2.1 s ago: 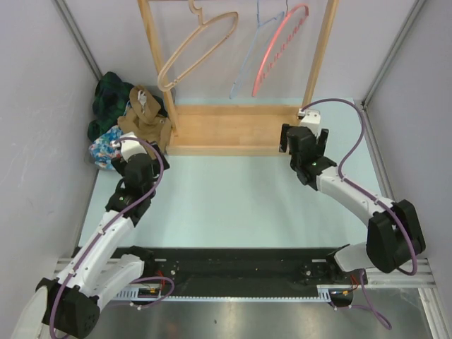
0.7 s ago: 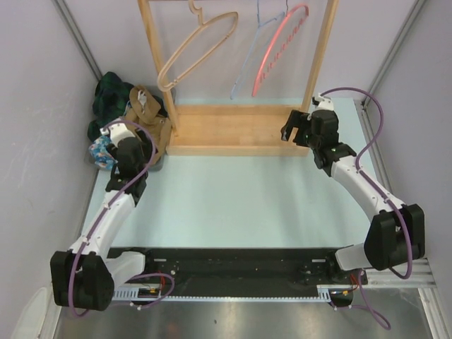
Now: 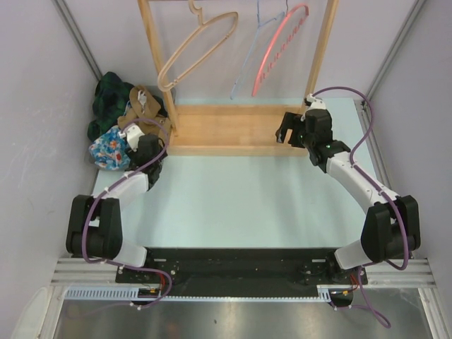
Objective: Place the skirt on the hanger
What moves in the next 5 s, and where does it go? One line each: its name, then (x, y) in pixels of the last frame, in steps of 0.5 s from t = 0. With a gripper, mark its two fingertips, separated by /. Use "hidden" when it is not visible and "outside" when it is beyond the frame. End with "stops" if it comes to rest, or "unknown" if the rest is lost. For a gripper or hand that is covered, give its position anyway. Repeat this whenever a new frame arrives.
brown skirt: (146, 120) (142, 115) (152, 124) (156, 139) (162, 149) (168, 156) (168, 162) (167, 164) (171, 161) (230, 148) (253, 175)
robot's left gripper: (144, 158)/(156, 149) (138, 135)/(138, 135) (143, 135)/(143, 135) (137, 119)/(137, 119) (163, 108)/(163, 108) (162, 121)/(162, 121) (165, 126)/(165, 126) (165, 127)/(165, 127) (164, 125)/(164, 125) (175, 132)/(175, 132) (172, 154)/(172, 154)
robot's right gripper: (277, 133)/(298, 137) (277, 133)/(298, 137) (279, 127)/(300, 130) (285, 116)/(308, 120) (250, 139)/(269, 130) (212, 167)/(226, 147) (203, 182)/(213, 158) (198, 197)/(207, 176) (207, 174)/(208, 173) (279, 95)/(280, 95) (278, 117)/(278, 117)

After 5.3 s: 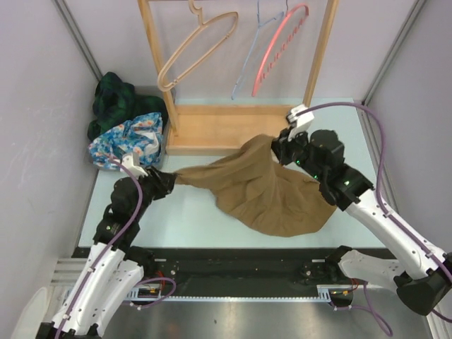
brown skirt: (263, 192) (260, 200) (260, 202) (260, 202) (260, 202) (260, 201) (261, 200) (261, 189) (244, 171) (240, 190) (239, 200)
robot's left gripper: (166, 176)/(174, 173) (155, 187)/(167, 180) (176, 199)/(189, 192) (193, 201)/(207, 199) (205, 201)/(220, 202) (203, 204)/(219, 206) (198, 212)/(214, 213) (207, 195)/(207, 195) (189, 144)/(189, 144) (202, 201)/(202, 201) (189, 204)/(207, 204)
robot's right gripper: (269, 141)/(269, 141) (229, 212)/(230, 211) (229, 199)/(246, 183) (237, 170)/(256, 163) (234, 164)/(250, 158) (236, 168)/(240, 167) (245, 159)/(246, 159) (265, 142)/(265, 142) (282, 122)/(282, 122) (278, 191)/(279, 191) (269, 195)/(288, 195)

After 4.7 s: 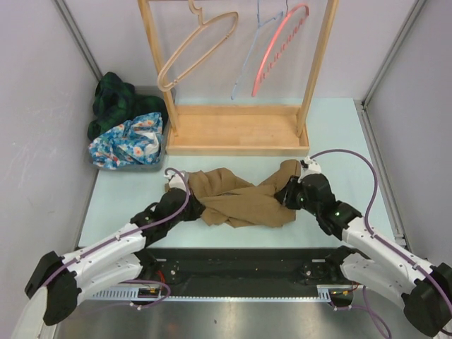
brown skirt: (239, 198) (240, 201) (242, 210) (240, 214) stops
light blue wire hanger: (255, 44) (255, 44) (255, 44) (255, 44) (255, 44) (254, 44) (250, 47) (244, 52) (234, 63) (216, 109) (203, 151)
robot's left gripper: (202, 206)/(203, 206) (185, 198)/(203, 198) (184, 169)/(204, 170) (204, 111)/(227, 110) (222, 50)/(244, 48) (236, 60)/(254, 59) (246, 61)/(246, 61) (243, 57)/(243, 57) (226, 87)/(226, 87) (191, 152)/(191, 152) (187, 179)/(187, 179)
robot's right gripper: (275, 195)/(280, 195) (269, 177)/(291, 176) (264, 127)/(285, 125) (263, 135)/(282, 133) (271, 148)/(291, 146) (275, 154)/(294, 152) (277, 154)/(297, 152) (281, 152)/(301, 152) (278, 157)/(302, 155) (251, 209)/(270, 199) (255, 265)/(273, 250)

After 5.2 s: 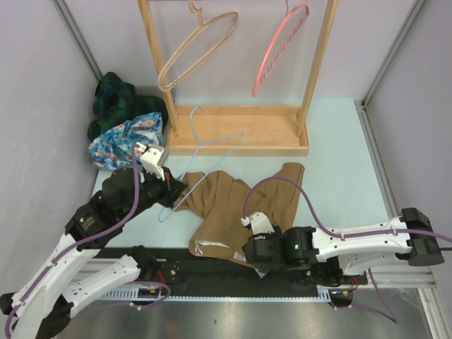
brown skirt: (240, 214) (240, 214) (240, 214) (237, 212) (233, 198) (235, 189) (238, 187) stops
light blue wire hanger: (198, 165) (196, 173) (196, 173) (196, 174) (201, 179) (207, 185) (205, 187) (203, 189) (197, 187) (199, 189) (212, 199)
robot's left gripper: (187, 183)/(187, 183) (183, 193)/(183, 193) (183, 192)/(183, 192) (183, 192)/(183, 192) (186, 198)/(186, 198) (194, 204)/(194, 204) (196, 205)/(196, 205) (190, 204)/(190, 204) (188, 203)/(188, 203) (187, 206)/(187, 206) (199, 215)/(199, 215)
robot's right gripper: (258, 266)/(277, 252) (262, 258)/(275, 250) (274, 243)/(274, 243) (265, 231)/(282, 227) (262, 194)/(276, 193) (265, 164)/(282, 163) (261, 211)/(266, 209) (272, 219)/(275, 218) (268, 201)/(269, 201) (262, 176)/(264, 175) (270, 179)/(272, 178)

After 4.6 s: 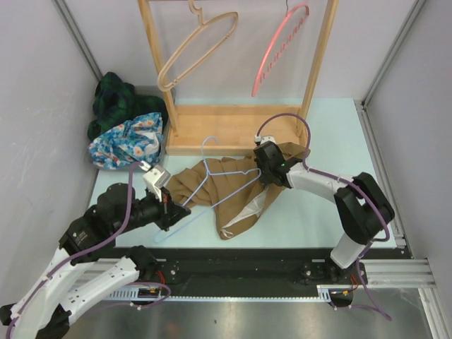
light blue wire hanger: (207, 193) (215, 201) (222, 207) (222, 206) (221, 205) (221, 204) (220, 204) (220, 204) (220, 204) (224, 201) (227, 199)
robot's left gripper: (190, 210)/(190, 210) (200, 216)/(200, 216) (205, 221)/(205, 221) (207, 219)/(207, 219) (205, 218)/(205, 218) (204, 217)/(204, 217) (204, 215)/(204, 215) (204, 216)/(204, 216) (204, 216)/(204, 216) (211, 213)/(211, 213) (214, 213)/(214, 213)
robot's right gripper: (264, 177)/(266, 177) (271, 180)/(273, 179) (274, 186)/(277, 185) (269, 197)/(275, 193) (270, 192)/(275, 187) (268, 195)/(271, 190) (273, 196)/(275, 193) (277, 184)/(277, 183) (277, 188)/(277, 187) (278, 189)/(280, 187) (282, 186)/(282, 186)

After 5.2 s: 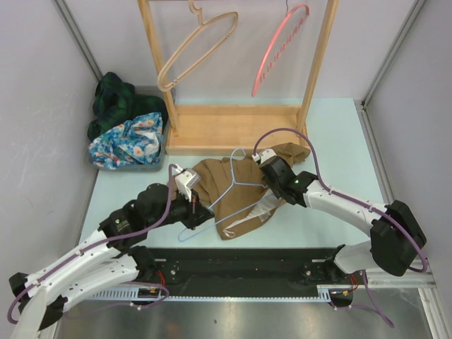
light blue wire hanger: (227, 199) (229, 203) (229, 199) (230, 197) (231, 196) (233, 197) (235, 200) (237, 200) (240, 199) (244, 199) (249, 200)
robot's left gripper: (214, 214)/(214, 214) (216, 216)/(216, 216) (217, 212)/(217, 212) (214, 208)/(214, 208) (218, 211)/(218, 211) (220, 217)/(220, 217) (218, 213)/(218, 213) (221, 213)/(221, 213) (229, 212)/(229, 212) (232, 213)/(232, 213) (239, 216)/(239, 216)
robot's right gripper: (282, 186)/(282, 186) (281, 183)/(281, 183) (281, 182)/(281, 182) (284, 184)/(284, 184) (287, 182)/(287, 182) (292, 179)/(292, 179) stops

